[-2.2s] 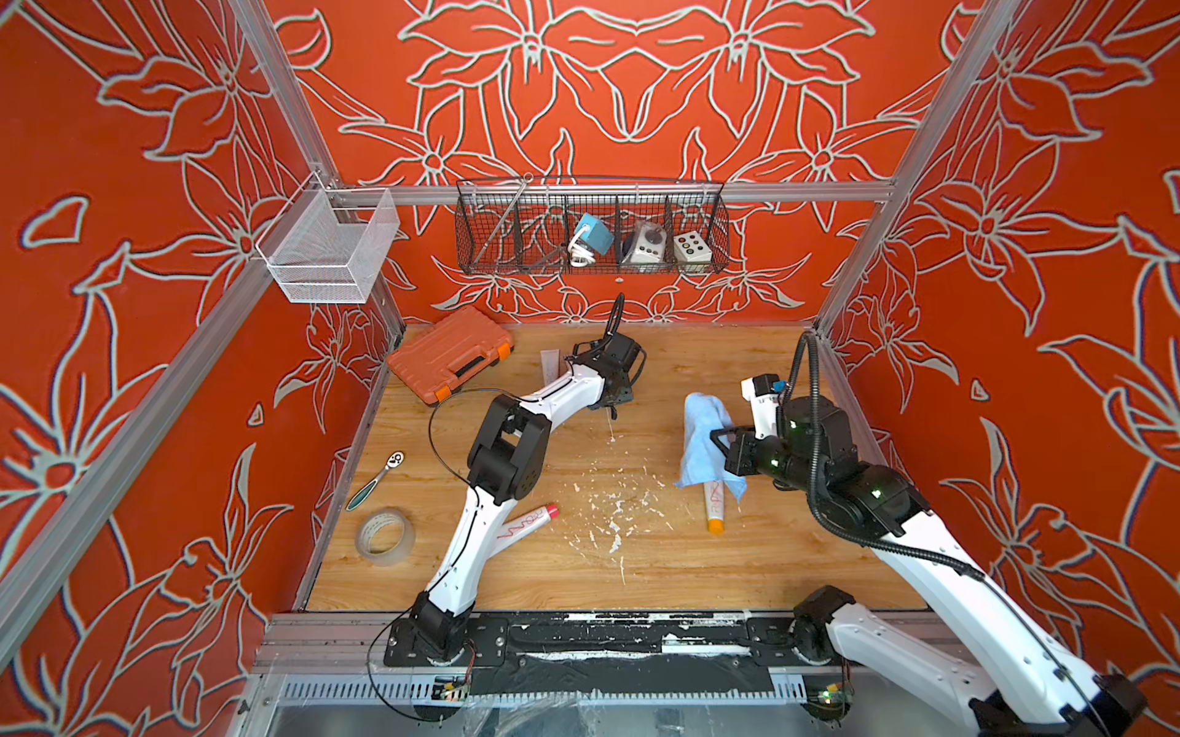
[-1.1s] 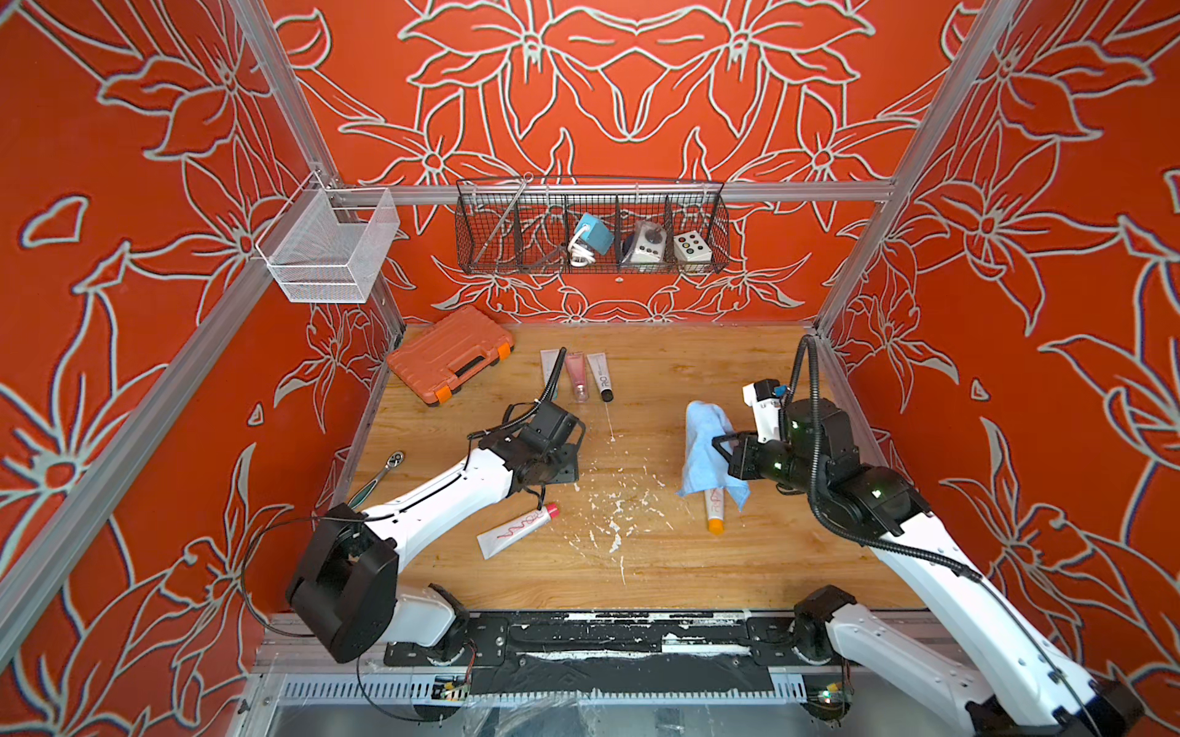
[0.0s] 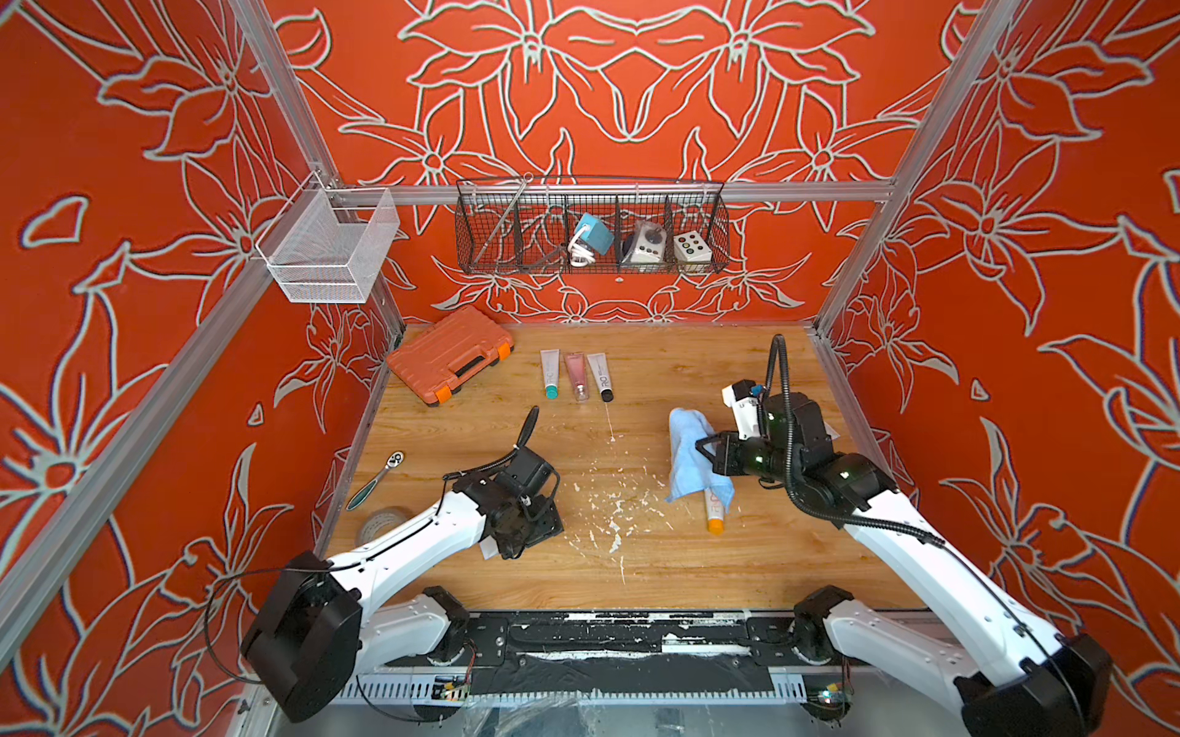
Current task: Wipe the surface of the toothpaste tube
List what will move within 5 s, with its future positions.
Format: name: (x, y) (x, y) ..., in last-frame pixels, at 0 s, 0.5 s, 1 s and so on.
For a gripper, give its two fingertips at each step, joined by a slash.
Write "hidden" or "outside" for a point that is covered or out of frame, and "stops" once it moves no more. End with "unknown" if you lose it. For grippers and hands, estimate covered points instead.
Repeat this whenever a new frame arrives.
white toothpaste tube with red cap: (518, 531) (511, 521) (504, 512) (503, 507) (509, 501) (529, 494) (568, 493) (614, 485) (623, 477) stops
robot's left gripper: (525, 545)/(558, 529) (516, 539)/(546, 520) (510, 518)/(542, 499) (509, 518)/(544, 496) (519, 516)/(546, 504) (533, 515)/(547, 510) (572, 523)/(584, 521) (607, 503)/(618, 505) (605, 500)/(628, 508) (599, 501)/(617, 509) (605, 493)/(617, 500)

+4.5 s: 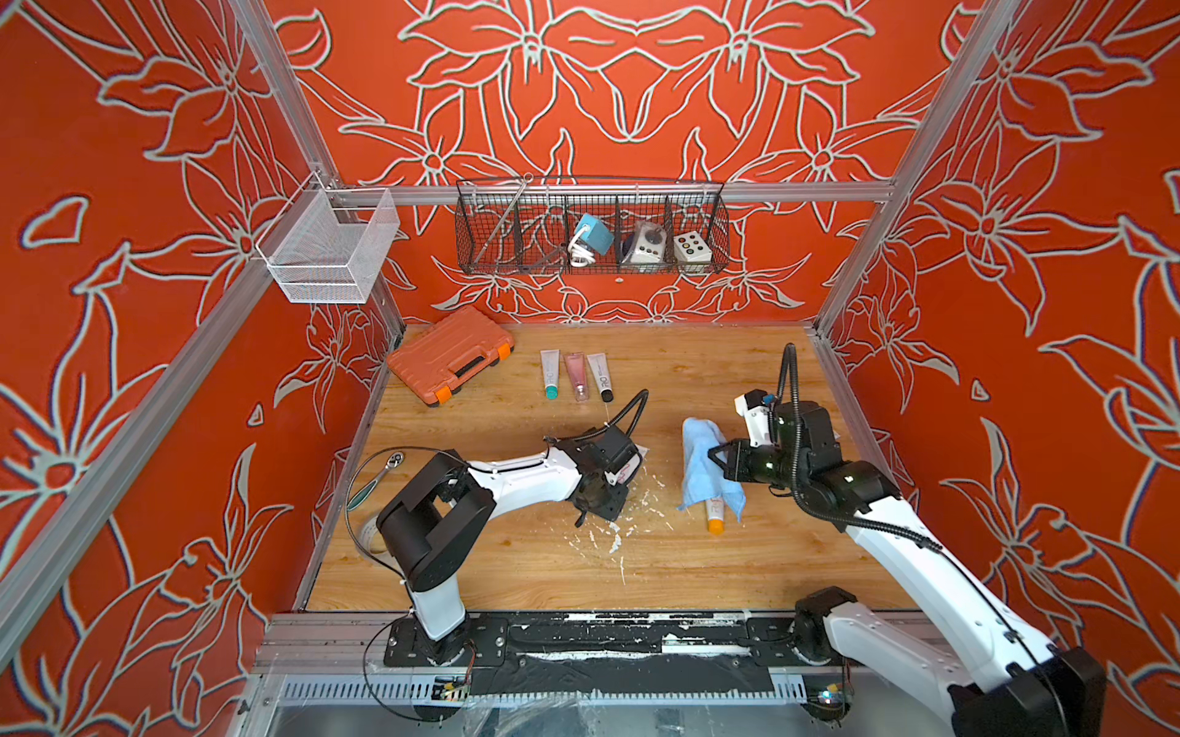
light blue cloth: (708, 466) (707, 466) (706, 466) (699, 463) (678, 451) (655, 459) (644, 465) (640, 471) (637, 478) (636, 481) (642, 469)
robot's right gripper: (710, 452)/(712, 453) (709, 453)/(711, 453) (708, 453)/(709, 453) (702, 449)/(703, 449) (680, 433)/(681, 434) (639, 441)/(640, 441) (628, 452)/(630, 452) (620, 459)/(621, 460) (608, 479)/(608, 479) (608, 478)/(609, 478) (627, 461)/(628, 462)

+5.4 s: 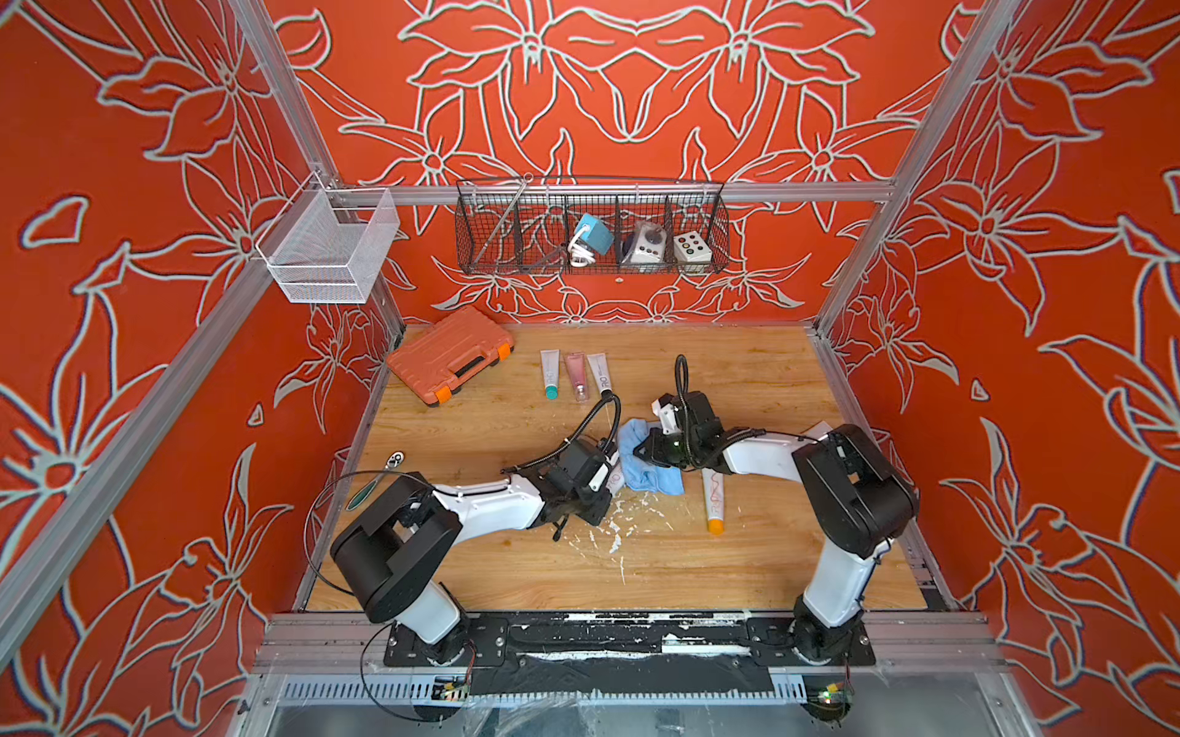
light blue cloth: (647, 459) (644, 462) (639, 471) (632, 481) (632, 480) (634, 475) (642, 465) (645, 461) (638, 468) (626, 485) (623, 488)
robot's right gripper: (636, 451)/(637, 451) (630, 456)/(631, 456) (618, 466)/(619, 467) (604, 483)/(604, 483) (604, 483)/(605, 483) (615, 469)/(616, 469) (633, 454)/(634, 454) (632, 455)/(633, 456) (620, 467)/(621, 467) (601, 487)/(602, 487) (599, 489)/(600, 489)

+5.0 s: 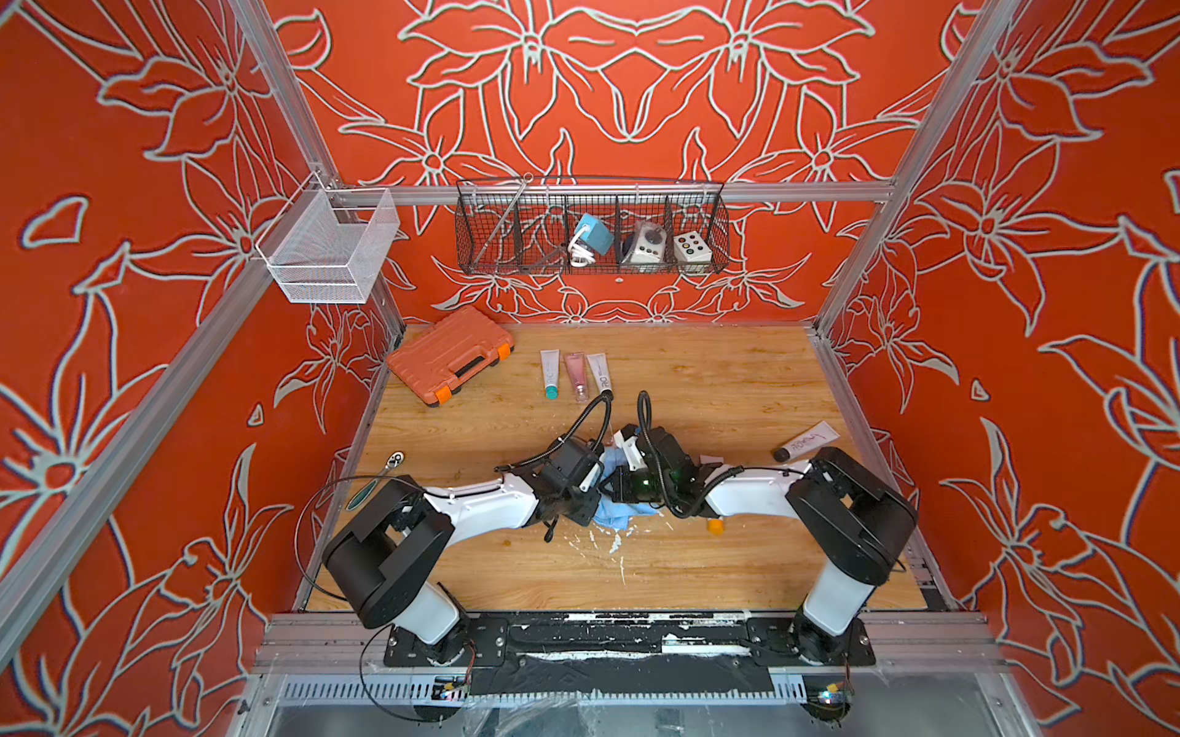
light blue cloth: (623, 488) (628, 477) (633, 466) (637, 458) (636, 456) (631, 467) (629, 480) (641, 482) (692, 457) (735, 464) (756, 468)
white toothpaste tube with red cap: (597, 474) (597, 472) (598, 472) (599, 472) (599, 472) (599, 472) (599, 472) (603, 465) (614, 444) hidden hidden
robot's left gripper: (584, 498)/(593, 502) (586, 493)/(594, 498) (587, 493)/(595, 497) (589, 494)/(597, 499) (589, 494)/(598, 499) (587, 497)/(596, 502) (587, 499)/(595, 504) (596, 493)/(604, 496) (612, 456)/(621, 456) (631, 426)/(641, 425) (635, 400)/(644, 399)
robot's right gripper: (599, 489)/(600, 489) (611, 469)/(612, 469) (625, 455)/(626, 455) (632, 443)/(633, 443) (616, 452)/(617, 452) (603, 470)/(603, 470) (593, 487)/(594, 487) (624, 477)/(625, 477) (697, 440)/(699, 440) (739, 453)/(740, 452) (763, 459)/(765, 458)

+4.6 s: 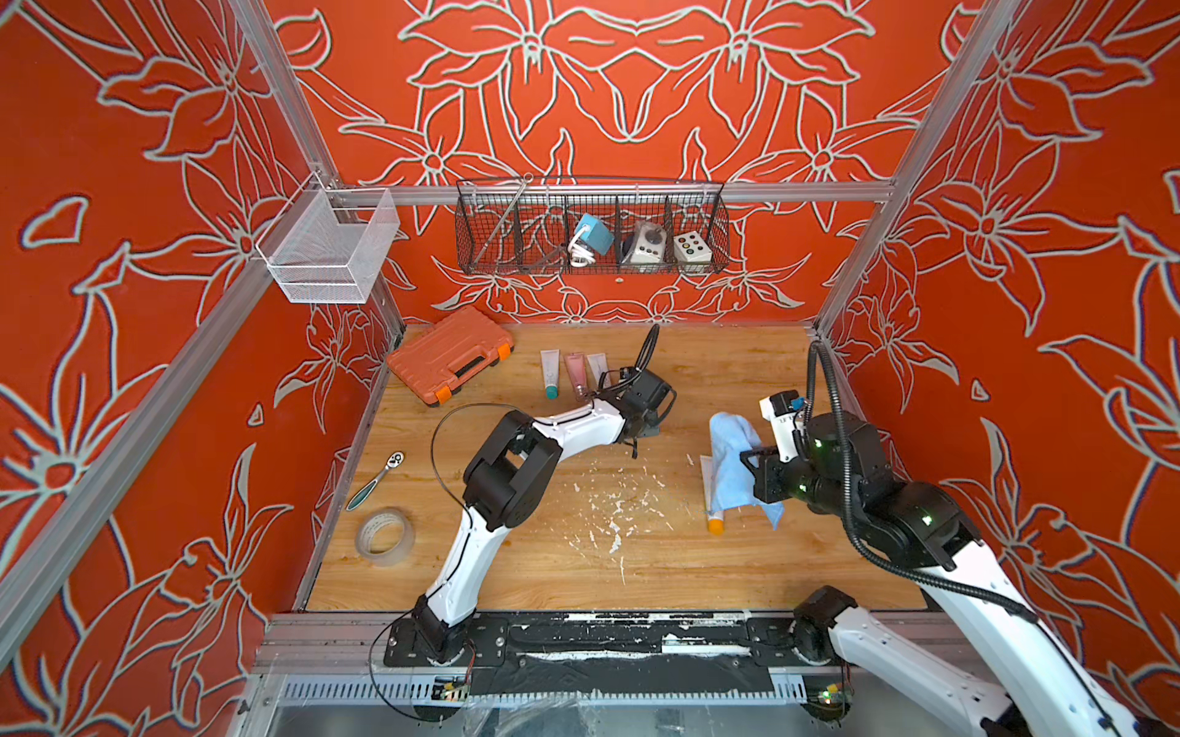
light blue cloth: (739, 466) (758, 469) (768, 469) (760, 464) (769, 466) (782, 464) (781, 464) (779, 464) (777, 464) (775, 464) (766, 465)
robot's left gripper: (634, 422)/(642, 421) (633, 399)/(645, 397) (621, 405)/(645, 402) (633, 458)/(661, 462) (679, 511)/(711, 526) (698, 516)/(729, 531) (700, 524)/(724, 536) (697, 519)/(717, 528) (697, 514)/(712, 521) (696, 517)/(710, 524) (689, 525)/(699, 531)
robot's right gripper: (743, 454)/(744, 454) (765, 459)/(767, 459) (774, 459)/(776, 459) (766, 454)/(768, 454) (780, 450)/(782, 451) (791, 448)/(793, 448) (789, 448)/(791, 449) (788, 449)/(789, 450) (787, 449)/(789, 450) (785, 448)/(787, 449) (775, 450)/(777, 450)

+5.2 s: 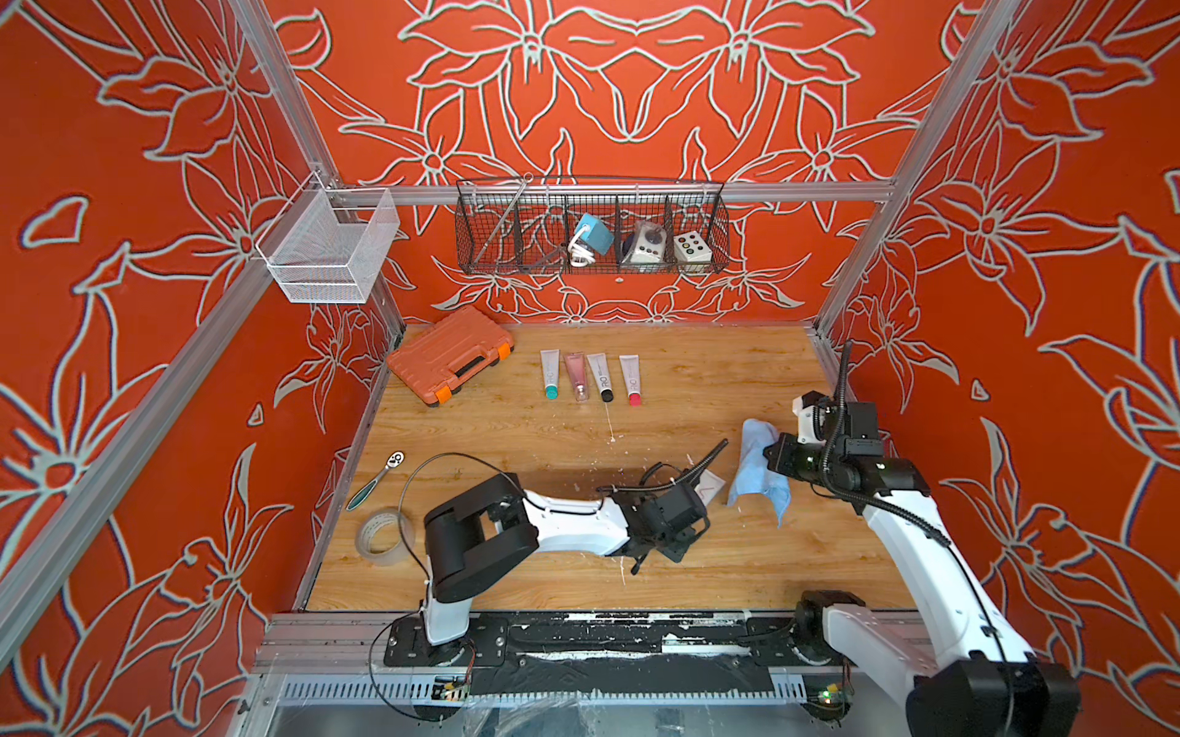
light blue cloth: (760, 466) (719, 472) (686, 477) (678, 479) (669, 477) (658, 483) (655, 485) (666, 473) (671, 465) (667, 466) (653, 477)
white toothpaste tube with orange cap: (693, 501) (647, 496) (642, 494) (638, 494) (634, 492) stops
robot's left gripper: (673, 526)/(682, 532) (625, 519)/(634, 525) (623, 514)/(632, 520) (623, 513)/(631, 519) (620, 512)/(629, 518) (621, 510)/(630, 516) (621, 510)/(630, 515) (620, 508)/(629, 513) stops
robot's right gripper: (766, 451)/(767, 452) (721, 457)/(723, 457) (677, 459)/(678, 459) (663, 464)/(664, 464) (648, 469)/(649, 469) (629, 482)/(630, 482) (629, 484)/(629, 484) (646, 466)/(647, 466) (661, 456)/(662, 456) (647, 463)/(649, 463) (632, 480)/(633, 480)

